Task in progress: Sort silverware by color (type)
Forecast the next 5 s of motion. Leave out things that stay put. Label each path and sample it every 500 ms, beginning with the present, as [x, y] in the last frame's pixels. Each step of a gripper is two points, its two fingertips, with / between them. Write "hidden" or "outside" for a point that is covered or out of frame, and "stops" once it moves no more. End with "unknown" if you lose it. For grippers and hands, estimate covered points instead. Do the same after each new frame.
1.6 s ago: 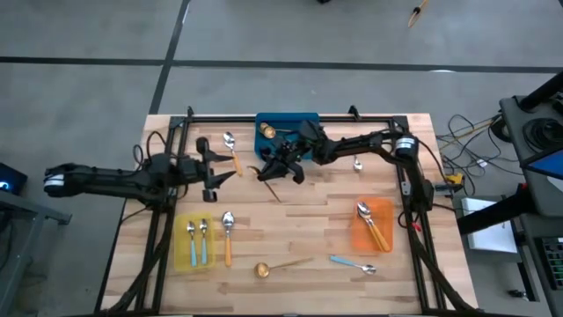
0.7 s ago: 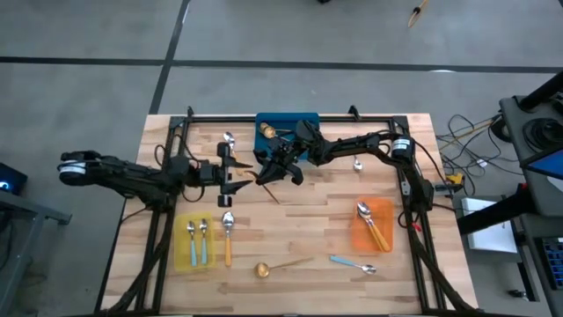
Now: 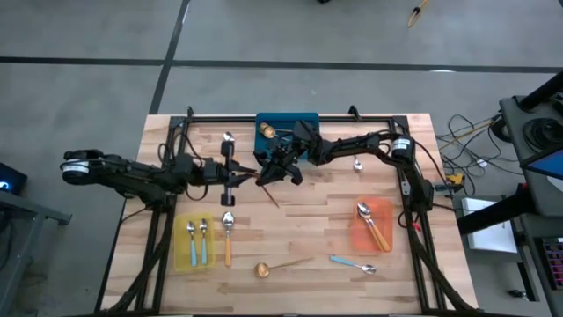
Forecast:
gold spoon: [260, 185] [248, 168] [237, 153] [234, 147] [238, 146] [243, 146] [248, 145] [260, 142] [268, 139] [275, 136] [282, 133]
robot's left gripper: [257, 173]/[257, 173] [253, 167]/[253, 168] [230, 139]/[230, 139] [222, 131]/[222, 131] [226, 131]/[226, 131] [234, 134]/[234, 134] [234, 134]/[234, 134] [232, 133]/[238, 138] [227, 132]/[237, 142] stops
robot's right gripper: [256, 182]/[256, 182] [257, 168]/[253, 165] [250, 152]/[249, 148] [242, 146]/[244, 138] [240, 154]/[242, 146] [242, 152]/[245, 145] [244, 148]/[245, 148] [260, 145]/[260, 145] [285, 131]/[285, 131] [289, 125]/[289, 125] [283, 132]/[283, 132]

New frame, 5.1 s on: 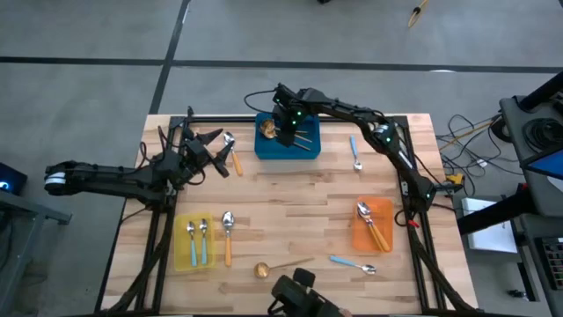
robot's left gripper: [223, 130]/[234, 140] [224, 130]/[234, 140] [224, 130]/[234, 140] [226, 132]/[236, 142] [231, 147]/[240, 156] [235, 162]/[242, 170] [238, 175]/[244, 182] [230, 170]/[239, 174] [227, 159]/[236, 162] [232, 159]/[241, 162] [233, 160]/[235, 161]
robot's right gripper: [284, 134]/[284, 133] [284, 136]/[284, 136] [284, 136]/[284, 136] [283, 137]/[284, 135] [273, 140]/[274, 138] [262, 150]/[262, 148] [263, 159]/[264, 156] [272, 154]/[272, 151] stops

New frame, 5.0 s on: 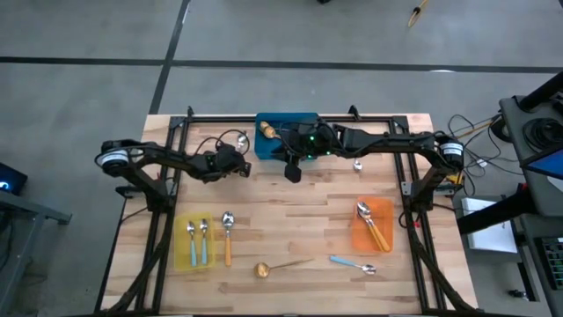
robot's left gripper: [233, 160]/[235, 161] [232, 155]/[232, 155] [237, 157]/[237, 157] [239, 176]/[239, 176] [231, 163]/[231, 163] [222, 159]/[222, 159] stops
robot's right gripper: [271, 156]/[271, 154] [268, 157]/[269, 154] [260, 155]/[261, 152] [257, 145]/[258, 145] [253, 165]/[253, 165] [247, 172]/[247, 172] [246, 171]/[247, 170] [241, 171]/[250, 166] [249, 179]/[257, 174] [273, 201]/[280, 194] [248, 174]/[256, 169]

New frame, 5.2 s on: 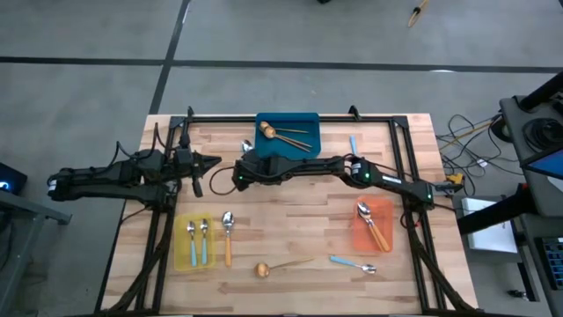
orange-handled spoon: [251, 162] [251, 165] [258, 176] [268, 188] [269, 188] [269, 188] [270, 188] [278, 189] [297, 191] [316, 197] [355, 201]
robot's right gripper: [248, 171]/[257, 166] [255, 178]/[260, 175] [268, 192]/[271, 189] [280, 206]/[285, 201] [265, 192]/[271, 186] [265, 188]/[271, 182] [269, 189]/[270, 188] [272, 191]/[273, 190] [298, 188]/[299, 187] [312, 194]/[313, 193] [355, 197]/[356, 196]

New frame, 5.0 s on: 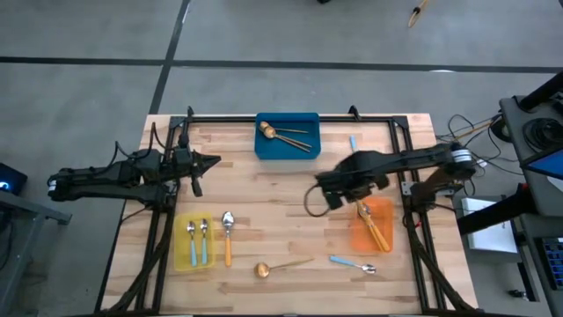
orange-handled spoon: [355, 201] [365, 219] [370, 226] stops
robot's left gripper: [221, 158]/[221, 158] [221, 158]/[221, 158] [221, 158]/[221, 158] [221, 158]/[221, 158] [221, 158]/[221, 158] [221, 158]/[221, 158] [227, 175]/[227, 175] [234, 188]/[234, 188] [242, 211]/[242, 211] [243, 231]/[243, 231] [248, 243]/[248, 243]
robot's right gripper: [355, 197]/[356, 196] [374, 217]/[376, 217] [377, 225]/[379, 224] [373, 221]/[374, 221] [371, 222]/[373, 221] [362, 225]/[369, 222] [333, 201]/[337, 197] [302, 210]/[303, 206] [283, 241]/[282, 234] [279, 271]/[277, 262] [282, 269]/[281, 261]

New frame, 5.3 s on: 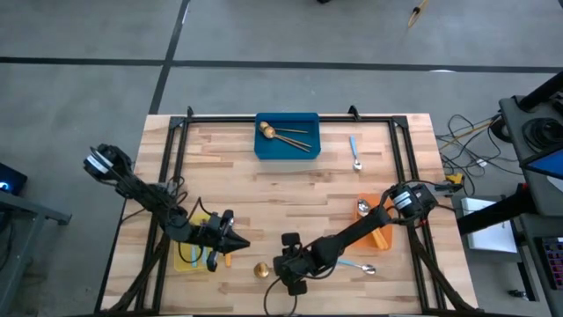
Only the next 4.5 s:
gold spoon: [279, 266] [279, 266] [279, 263] [281, 239] [281, 204] [280, 163] [280, 122] [277, 129] [281, 135] [283, 137]
robot's left gripper: [250, 245]/[250, 245] [250, 245]/[250, 245] [246, 240]/[246, 240] [242, 223]/[242, 223] [237, 195]/[237, 195] [234, 162]/[234, 162] [224, 143]/[224, 143] [221, 138]/[221, 138] stops
robot's right gripper: [282, 268]/[281, 261] [274, 267]/[274, 261] [275, 264]/[275, 263] [279, 247]/[279, 246] [278, 198]/[278, 198] [281, 143]/[281, 142] [274, 121]/[274, 121] [272, 126]/[272, 126] [276, 131]/[276, 131] [277, 135]/[277, 135]

